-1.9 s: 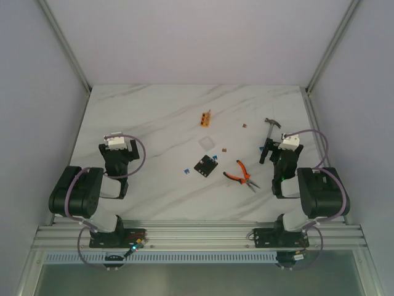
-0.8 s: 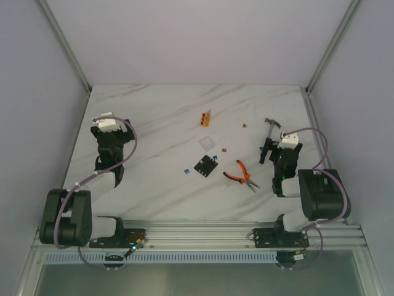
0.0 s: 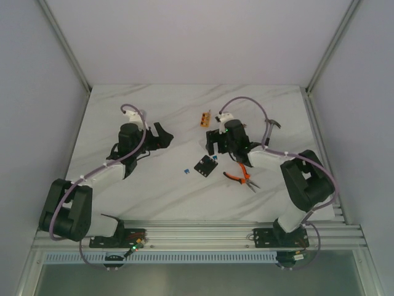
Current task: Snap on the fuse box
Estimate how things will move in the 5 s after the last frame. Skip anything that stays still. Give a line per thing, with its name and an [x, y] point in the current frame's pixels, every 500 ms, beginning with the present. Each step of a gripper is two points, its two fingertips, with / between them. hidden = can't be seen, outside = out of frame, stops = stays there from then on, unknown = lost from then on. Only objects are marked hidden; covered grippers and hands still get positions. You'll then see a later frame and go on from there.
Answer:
black fuse box base: [206, 166] [206, 166] [204, 173] [206, 178] stops
left gripper: [156, 122]/[174, 137] [164, 134]/[182, 151] [163, 140]/[180, 157] [163, 143]/[181, 160] [156, 146]/[174, 163] [149, 149]/[166, 164] [145, 150]/[162, 165] [146, 151]/[163, 166] [147, 152]/[163, 166] [149, 151]/[167, 165] [155, 152]/[176, 164]
right gripper: [210, 155]/[223, 153] [201, 162]/[212, 166] [198, 167]/[209, 171] [202, 170]/[213, 174] [193, 170]/[202, 177] [186, 174]/[195, 175] [182, 177]/[192, 172] [183, 176]/[191, 172] [183, 175]/[190, 172] [185, 173]/[189, 172] [190, 167]/[193, 167]

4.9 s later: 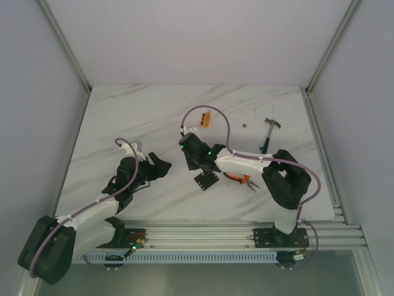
small blue fuse: hidden hidden hidden hidden hidden [195, 147] [200, 153] [205, 159] hidden [213, 153] hidden
left gripper: [151, 152]/[172, 165] [168, 153]/[188, 164] [177, 152]/[191, 160] [185, 152]/[193, 156] [189, 154]/[192, 156] [194, 147]/[195, 149] [199, 152]/[200, 155] [204, 159]/[204, 162] [206, 162]/[206, 164] [203, 157]/[206, 163] [210, 155]/[214, 160]
right gripper: [189, 170]/[193, 169] [191, 160]/[195, 161] [191, 156]/[194, 158] [190, 152]/[192, 155] [189, 152]/[193, 159] [203, 143]/[213, 155] [207, 147]/[210, 158] [208, 153]/[206, 162] [207, 159]/[207, 163] [211, 154]/[212, 156] [222, 149]/[224, 152]

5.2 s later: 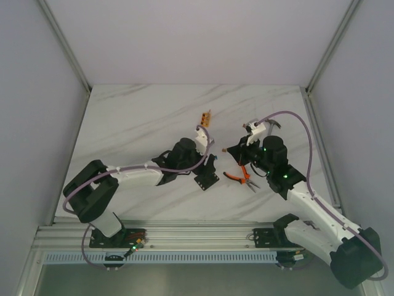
black fuse box base: [206, 179] [206, 179] [205, 179] [194, 178] stops
left gripper: [213, 155]/[217, 158] [213, 165]/[220, 171] [210, 166]/[217, 176] [195, 166]/[204, 180] [198, 164]/[203, 184] [198, 162]/[204, 183] [179, 160]/[191, 179] [169, 159]/[186, 176] [169, 162]/[186, 178] [171, 160]/[188, 176] [172, 161]/[189, 176]
right gripper: [227, 149]/[228, 151] [228, 148]/[229, 151] [228, 149]/[229, 151] [226, 151]/[227, 154] [224, 153]/[226, 155] [218, 157]/[220, 160] [204, 165]/[207, 167] [197, 172]/[200, 173] stops

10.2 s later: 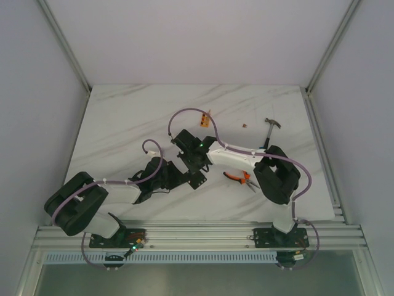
left gripper: [172, 162]/[188, 176] [171, 161]/[188, 176] [170, 162]/[187, 177] [168, 161]/[187, 177] [166, 158]/[184, 175] [165, 155]/[183, 173] [165, 155]/[183, 173] [167, 155]/[185, 172] [172, 153]/[191, 168] [182, 151]/[202, 161] [190, 151]/[204, 158]
right gripper: [193, 172]/[196, 171] [192, 171]/[195, 171] [192, 172]/[197, 171] [196, 170]/[204, 168] [204, 166]/[215, 162] [210, 162]/[221, 159] [211, 159]/[218, 157] [213, 158]/[217, 157] [212, 157]/[215, 157] [205, 151]/[208, 154] [202, 152]/[204, 155]

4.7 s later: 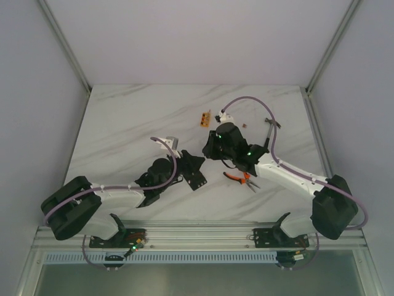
small blue fuse: hidden hidden hidden [199, 150] [199, 156] [201, 161] hidden hidden hidden [201, 159] hidden
left gripper: [185, 150]/[205, 159] [193, 152]/[204, 157] [199, 153]/[203, 156] [199, 151]/[200, 154] [199, 155]/[199, 158] [201, 160]/[201, 163] [202, 162]/[203, 165] [203, 163]/[203, 166] [203, 162]/[203, 166] [193, 159]/[198, 166] [168, 157]/[187, 171]
right gripper: [203, 152]/[205, 155] [201, 152]/[203, 155] [200, 151]/[203, 157] [203, 147]/[211, 156] [205, 150]/[214, 159] [205, 154]/[205, 162] [204, 157]/[203, 164] [203, 160]/[203, 164] [202, 162]/[203, 164] [201, 158]/[203, 161] [196, 164]/[199, 166]

